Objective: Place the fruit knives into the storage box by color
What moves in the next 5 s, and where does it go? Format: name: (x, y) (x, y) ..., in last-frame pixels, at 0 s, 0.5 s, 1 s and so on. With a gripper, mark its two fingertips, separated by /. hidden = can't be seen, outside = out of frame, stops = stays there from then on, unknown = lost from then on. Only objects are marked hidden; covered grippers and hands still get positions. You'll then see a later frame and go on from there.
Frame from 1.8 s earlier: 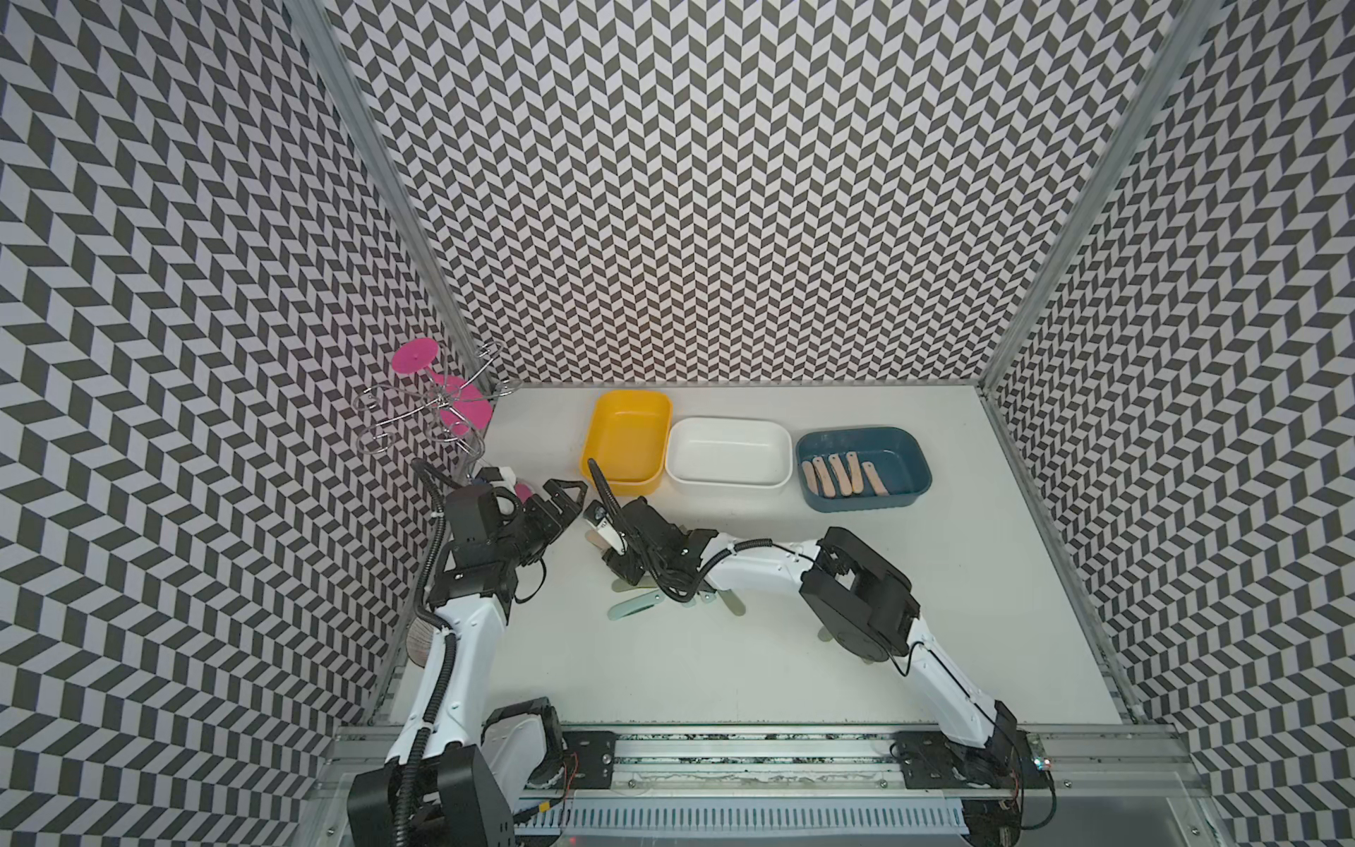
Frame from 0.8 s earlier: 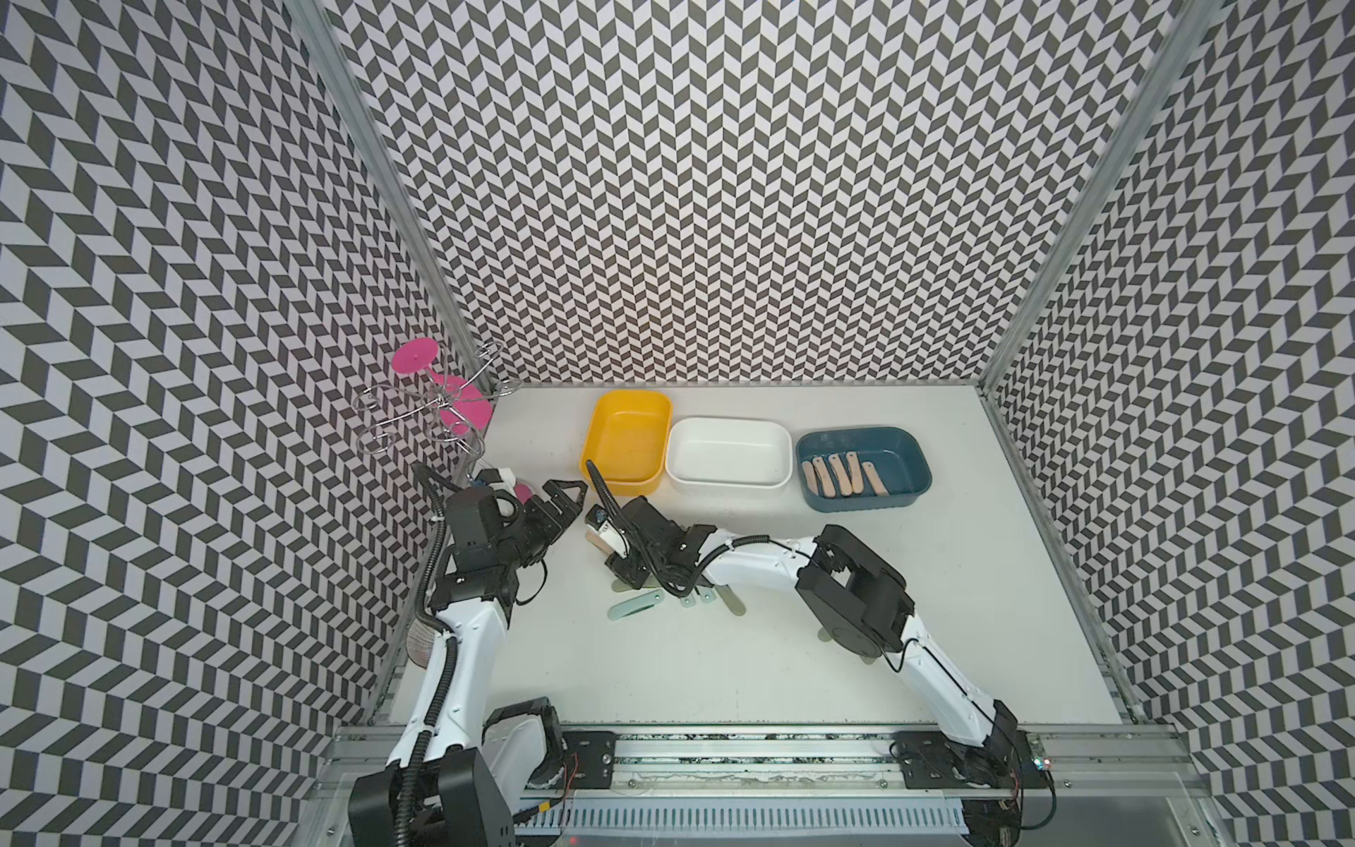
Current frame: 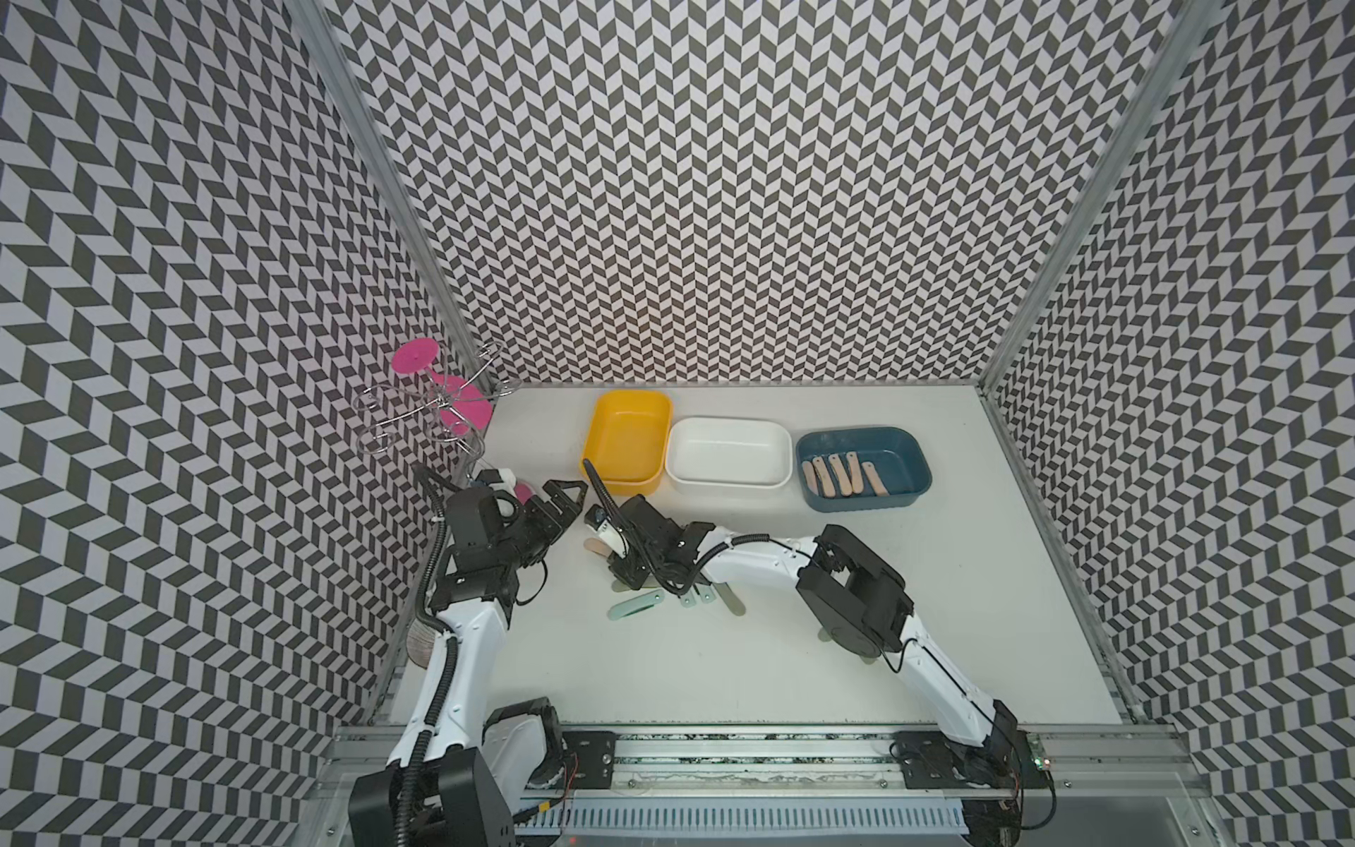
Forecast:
pink folding fruit knife: (603, 551) (644, 514) (684, 477) (809, 421) (872, 428) (891, 438) (883, 445) (876, 452) (872, 455) (874, 457) hidden
left gripper: (584, 487)/(584, 483) (608, 467)/(607, 463) (631, 447)/(629, 442) (722, 423)/(720, 419) (756, 440)/(756, 436) stops
right gripper: (608, 559)/(614, 551) (647, 524)/(654, 517) (687, 490)/(695, 483) (809, 438)/(817, 436) (870, 443)/(881, 440) (889, 449)/(898, 445) (883, 453)/(890, 446) (877, 458)/(882, 448) (869, 448)/(875, 437) (860, 448)/(869, 439) (855, 453)/(865, 445)

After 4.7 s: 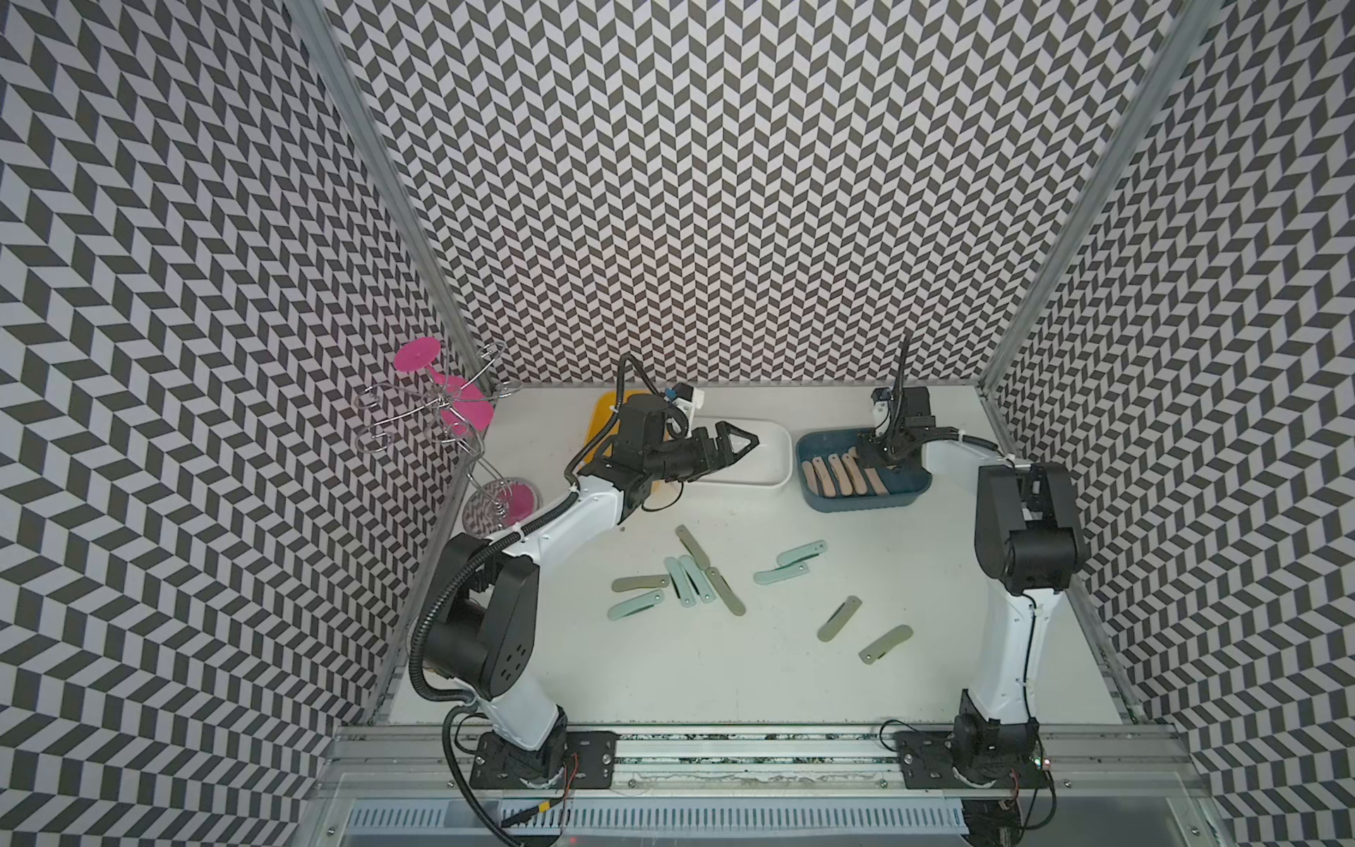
left gripper: (758, 443)/(758, 438) (757, 443)/(757, 438) (756, 443)/(756, 438) (756, 443)/(756, 438) (755, 444)/(755, 439) (752, 452)/(752, 447) (743, 453)/(743, 449) (721, 462)/(721, 457) (700, 470)/(700, 465) stops
right gripper: (855, 453)/(866, 445) (854, 453)/(864, 445) (853, 453)/(862, 445) (858, 456)/(866, 448) (864, 460)/(871, 452) (867, 467)/(874, 456) (875, 478)/(881, 466) (873, 472)/(880, 462) (868, 458)/(874, 450) (860, 437)/(868, 431) (868, 450)/(874, 443)

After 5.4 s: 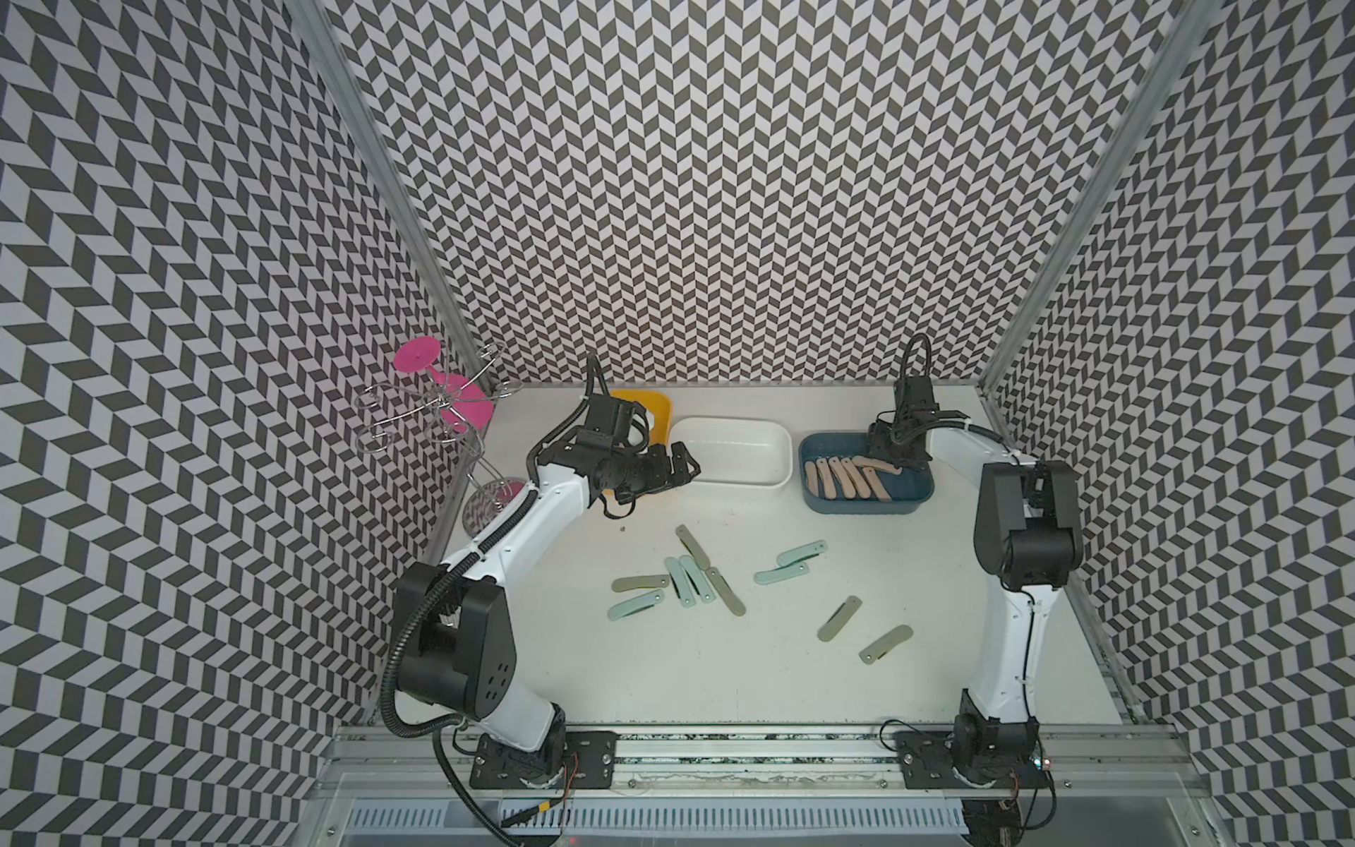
left gripper: (701, 470)/(701, 466) (701, 470)/(701, 466) (701, 470)/(701, 466) (701, 469)/(701, 465) (701, 468)/(701, 464) (701, 468)/(701, 464) (701, 469)/(701, 465) (701, 473)/(701, 469) (703, 479)/(703, 475) (710, 479)/(710, 475) (764, 457)/(764, 452)
right gripper: (868, 453)/(874, 447) (866, 455)/(872, 449) (870, 462)/(877, 455) (866, 466)/(873, 458) (863, 468)/(869, 459) (861, 468)/(868, 460) (860, 470)/(866, 462) (860, 468)/(866, 460) (863, 457)/(868, 451) (833, 515)/(836, 508) (831, 511)/(835, 504)

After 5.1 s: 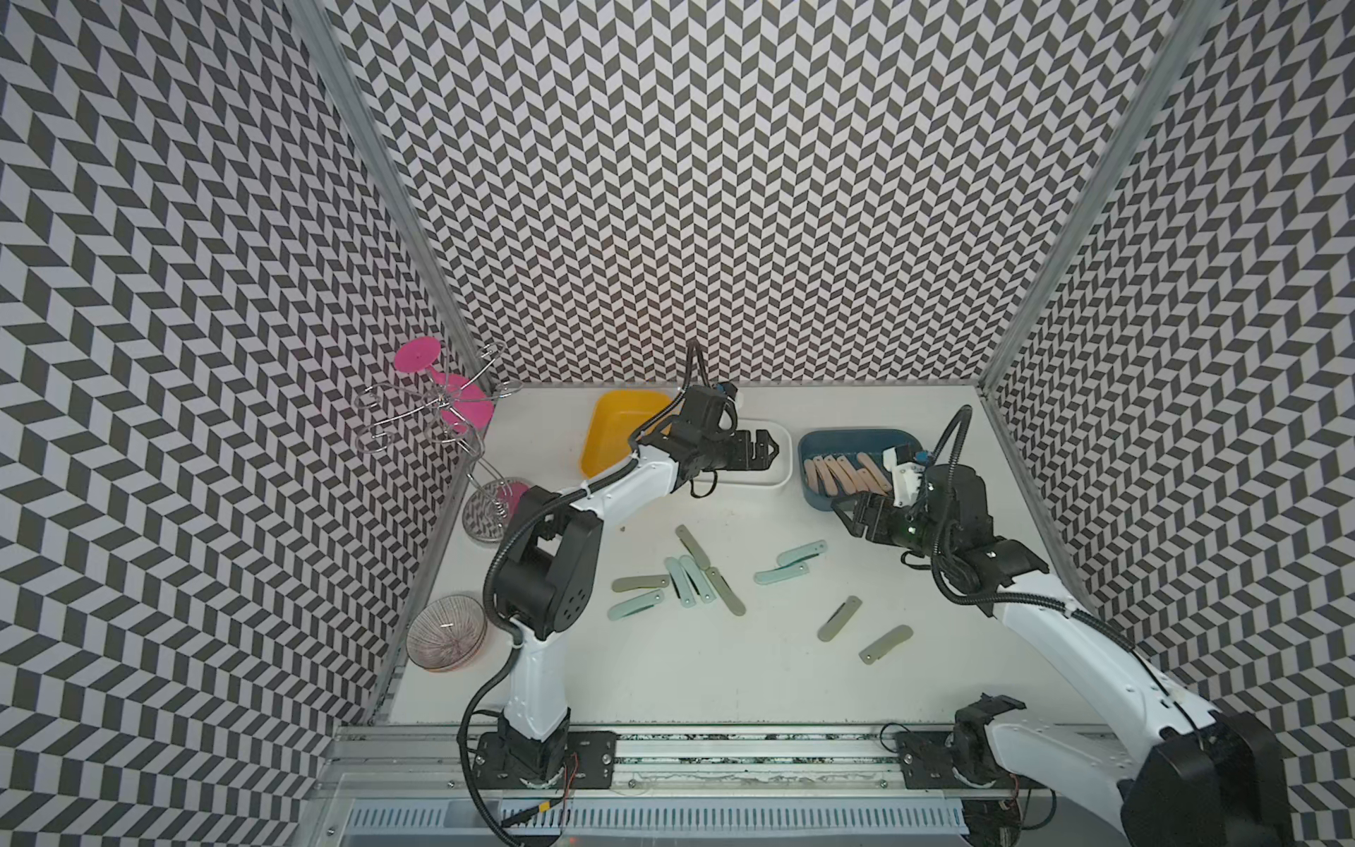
olive green folding fruit knife: (838, 618) (838, 618) (838, 618) (838, 618) (838, 618) (838, 618) hidden hidden hidden hidden (828, 542)
left gripper: (777, 451)/(777, 447) (810, 468)/(810, 463) (832, 483)/(832, 479) (849, 493)/(849, 489) (811, 476)/(811, 471) (742, 516)/(739, 510) (723, 525)/(721, 520) stops
right gripper: (832, 506)/(836, 500) (854, 509)/(860, 502) (864, 513)/(869, 507) (872, 517)/(877, 510) (843, 566)/(847, 559) (814, 618)/(819, 610) (789, 606)/(797, 598) (793, 598)/(802, 592) (802, 599)/(812, 595) (809, 589)/(818, 585) (819, 563)/(829, 560)

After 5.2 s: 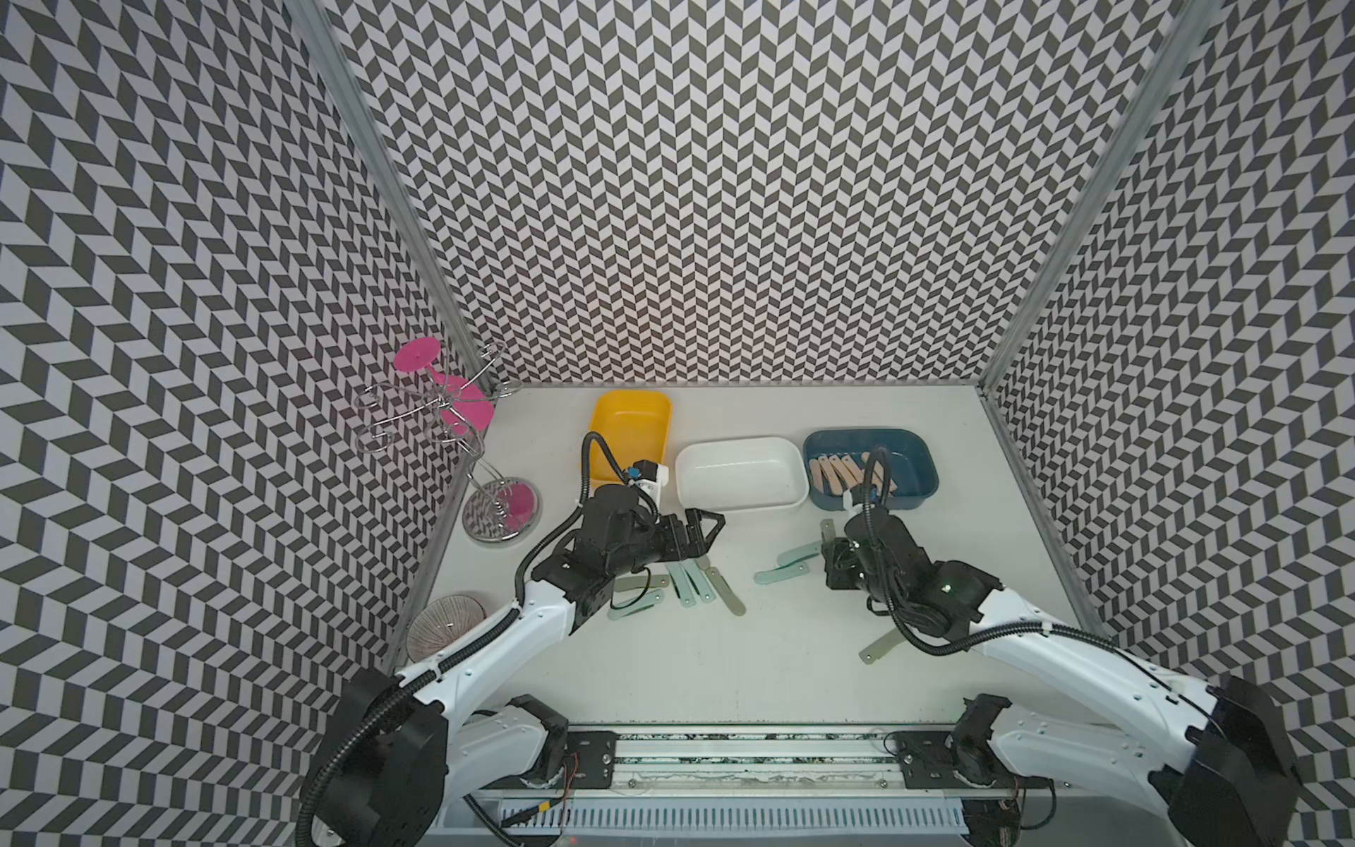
olive green folding fruit knife: (828, 542) (788, 486) (770, 470) (767, 478) stops
left gripper: (724, 519)/(724, 515) (721, 475)/(721, 471) (717, 457)/(716, 453) (714, 456)/(712, 452) (714, 456)/(711, 452) (714, 457)/(711, 453) (714, 479)/(713, 475) (721, 502)/(720, 497) (739, 517)/(737, 512) stops
right gripper: (824, 553)/(834, 551) (784, 497)/(793, 495) (765, 478)/(774, 476) (760, 481)/(770, 479) (757, 480)/(769, 478) (754, 479)/(769, 477) (789, 508)/(801, 504) (830, 554)/(842, 551) (868, 614)/(883, 614) (853, 615)/(871, 617) (849, 617)/(866, 614)

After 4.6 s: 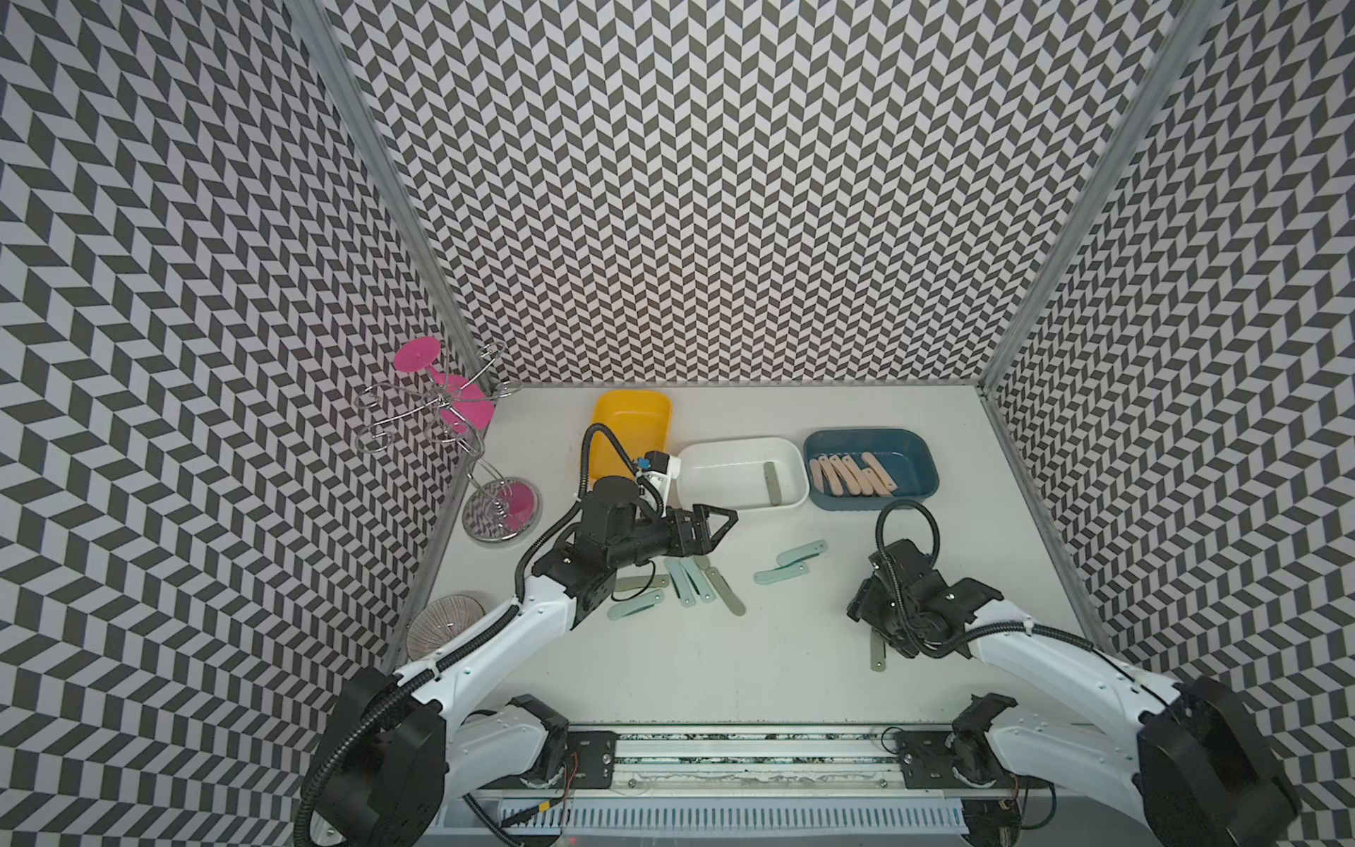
olive green folding fruit knife: (877, 644) (879, 644) (879, 644) (868, 648) (860, 644) (828, 567) (796, 491) (765, 465) (752, 480) stops
left gripper: (737, 517)/(737, 512) (737, 517)/(737, 512) (737, 519)/(737, 515) (739, 519)/(737, 515) (739, 521)/(739, 517) (724, 496)/(723, 491) (710, 471)/(708, 465) (703, 460)/(701, 455) stops
right gripper: (849, 614)/(868, 616) (849, 618)/(866, 614) (845, 627)/(864, 625) (851, 631)/(868, 629) (851, 631)/(864, 629) (819, 557)/(831, 556) (788, 483)/(799, 483) (758, 458)/(768, 458) (745, 471)/(756, 471) (752, 476)/(762, 476) (750, 480)/(764, 480)

